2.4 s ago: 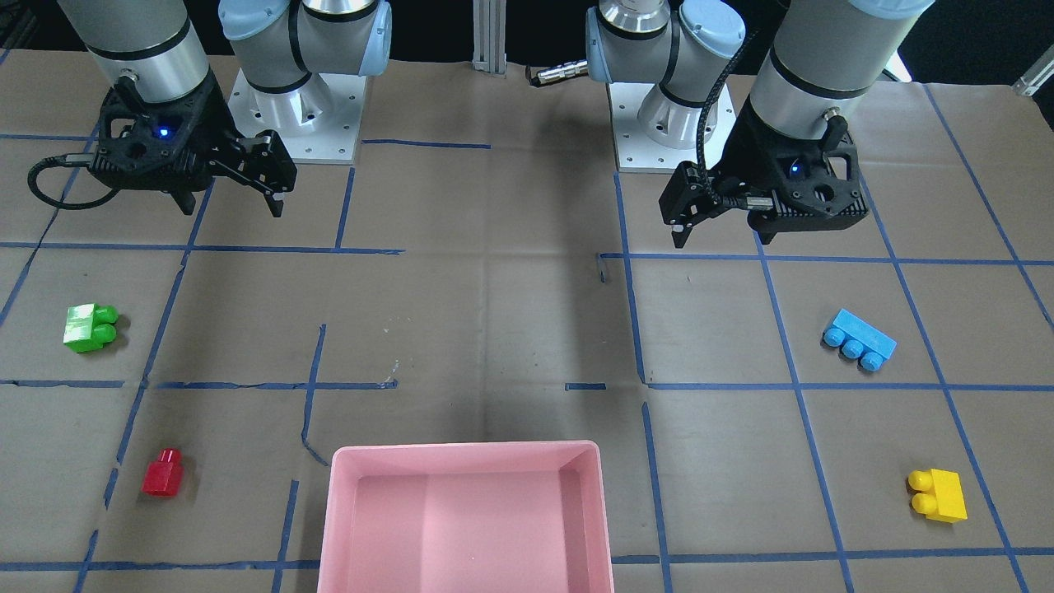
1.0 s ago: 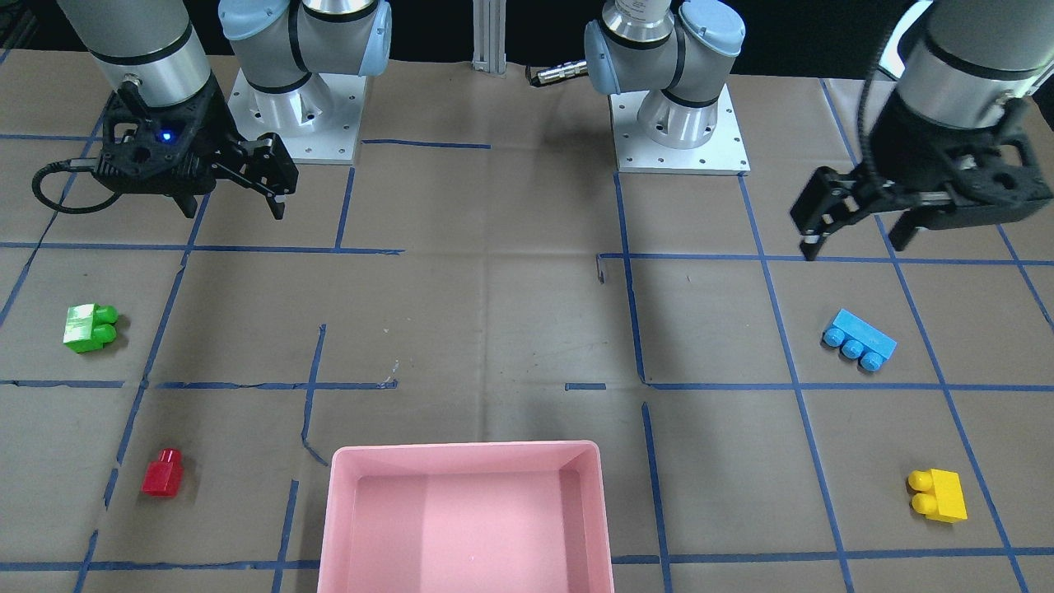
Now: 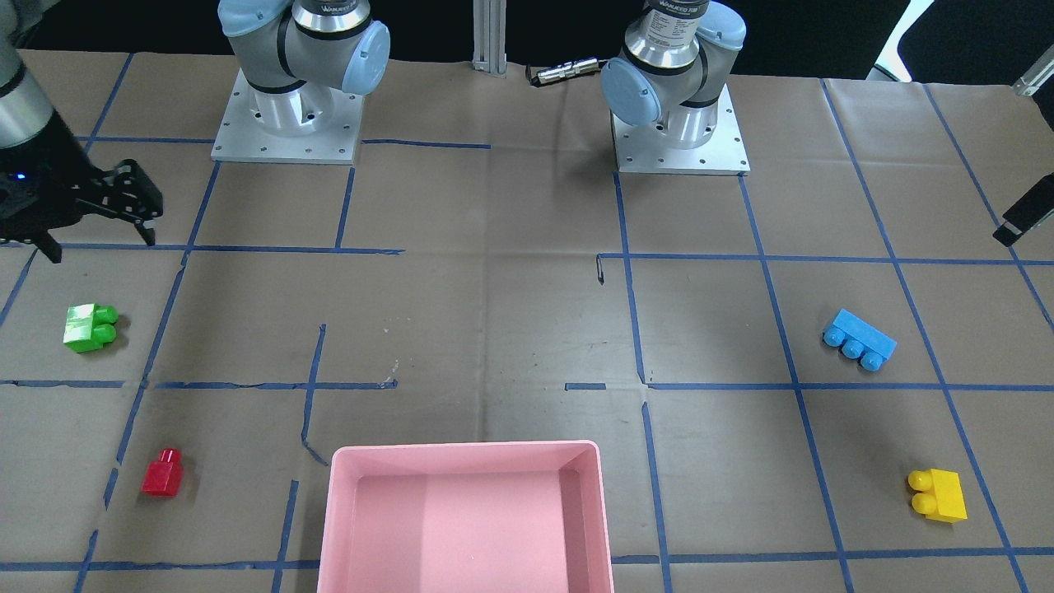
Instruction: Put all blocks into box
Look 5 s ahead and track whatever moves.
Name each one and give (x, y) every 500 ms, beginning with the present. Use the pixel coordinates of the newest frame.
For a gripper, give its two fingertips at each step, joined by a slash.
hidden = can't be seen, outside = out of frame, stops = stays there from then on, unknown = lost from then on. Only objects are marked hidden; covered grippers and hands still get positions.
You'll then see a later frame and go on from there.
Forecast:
green block: (91, 328) (91, 328) (91, 328) (91, 328) (91, 328) (91, 328) (89, 328) (77, 328) (64, 329) (50, 342) (35, 355)
robot's left gripper: (1028, 199)/(995, 239) (970, 188)/(959, 234) (932, 220)/(924, 264) (923, 270)/(917, 314) (907, 305)/(905, 350) (888, 338)/(884, 382) (887, 329)/(881, 372) (869, 322)/(862, 364) stops
robot's right gripper: (103, 254)/(14, 270) (53, 320)/outside (86, 333)/(15, 352) (115, 322)/(50, 339) (115, 321)/(51, 336) (116, 324)/(54, 339) (119, 327)/(59, 342) (111, 334)/(73, 343) (90, 337)/(76, 341) (66, 336)/(54, 338) (25, 337)/(12, 339)

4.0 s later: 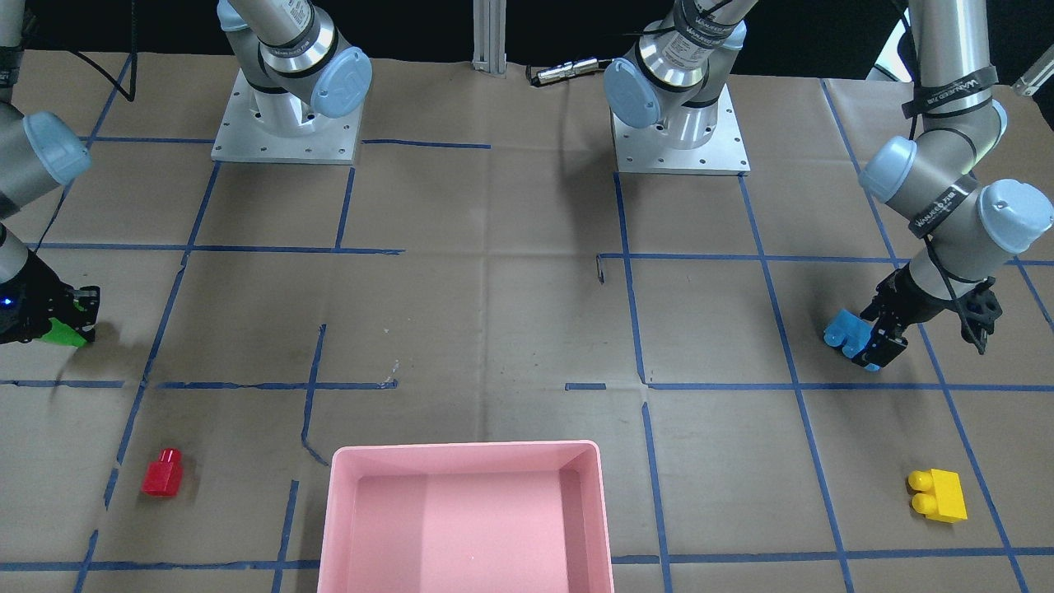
green block: (66, 328) (51, 341) (36, 353) (21, 366) (209, 461) (357, 520) (475, 565) stops
blue block: (860, 339) (860, 339) (860, 339) (860, 339) (861, 341) (866, 349) (872, 357) (887, 362) (890, 372) (779, 417) (696, 477)
robot's left gripper: (865, 320)/(858, 361) (867, 318)/(860, 359) (865, 320)/(858, 361) (865, 326)/(859, 365) (856, 343)/(853, 363) (873, 354)/(872, 361) (871, 359)/(871, 360) (895, 363)/(895, 364) (894, 375)/(893, 376) (768, 418)/(766, 418) (641, 460)/(639, 460)
robot's right gripper: (93, 337)/(77, 341) (69, 336)/(57, 338) (28, 335)/(15, 338) (29, 375)/(13, 378) (224, 463)/(209, 468) (411, 580)/(394, 587) (463, 562)/(400, 591) (416, 519)/(330, 557) (239, 408)/(145, 438) (145, 396)/(57, 406) (161, 431)/(84, 432)

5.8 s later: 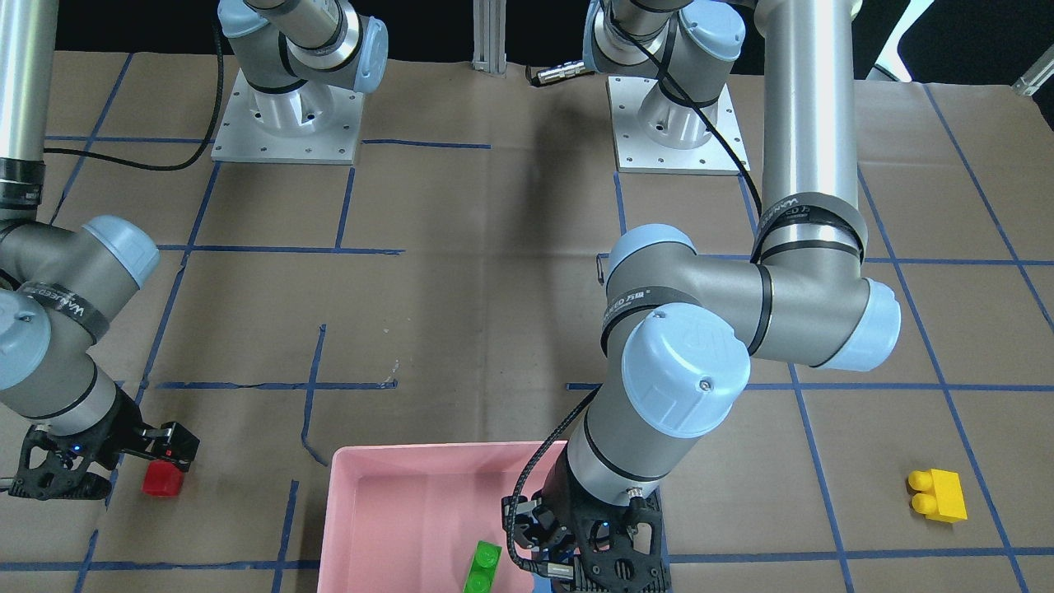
red block: (161, 473) (162, 476) (163, 479) (186, 484) (278, 495) (370, 506) (454, 513) (493, 497) (529, 483) stops
robot's left gripper: (549, 554)/(537, 553) (605, 584)/(538, 582) (779, 542)/(694, 545) (929, 496)/(860, 517) (1024, 465)/(959, 485) (1035, 481)/(969, 480) (964, 501)/(908, 492) (947, 505)/(893, 495) (946, 498)/(894, 488) (933, 492)/(895, 485) (963, 493)/(923, 486)
robot's right gripper: (185, 465)/(117, 463) (194, 469)/(129, 468) (200, 474)/(158, 474) (185, 476)/(160, 476) (189, 459)/(162, 461) (345, 474)/(316, 487) (475, 498)/(448, 514) (495, 474)/(428, 514) (434, 434)/(359, 469) (337, 322)/(256, 348) (322, 223)/(237, 248)

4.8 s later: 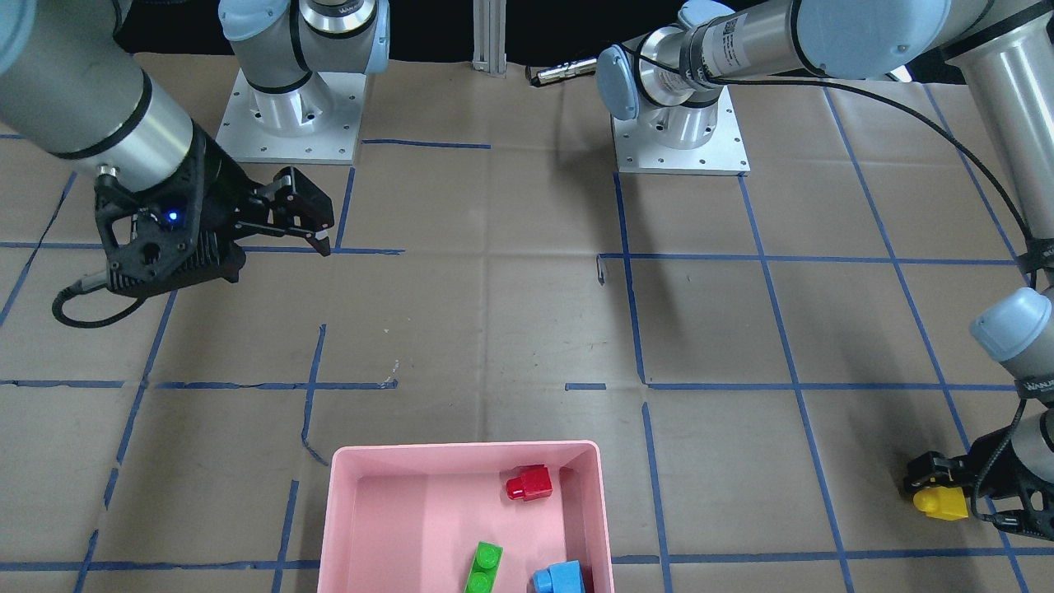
yellow block: (940, 496) (910, 520) (879, 545) (819, 562) (668, 554) (544, 547) (538, 538) (532, 530) stops
robot's left gripper: (947, 493)/(908, 486) (999, 496)/(954, 489) (998, 536)/(944, 531) (786, 545)/(735, 556) (588, 513)/(540, 529) (561, 534)/(511, 551) (596, 505)/(519, 520) (667, 377)/(589, 384) (727, 264)/(651, 266) (758, 220)/(682, 215) (758, 216)/(681, 211)
robot's right gripper: (325, 252)/(242, 276) (319, 178)/(234, 202) (300, 162)/(218, 176) (284, 174)/(202, 169) (322, 175)/(244, 171) (329, 180)/(251, 176) stops

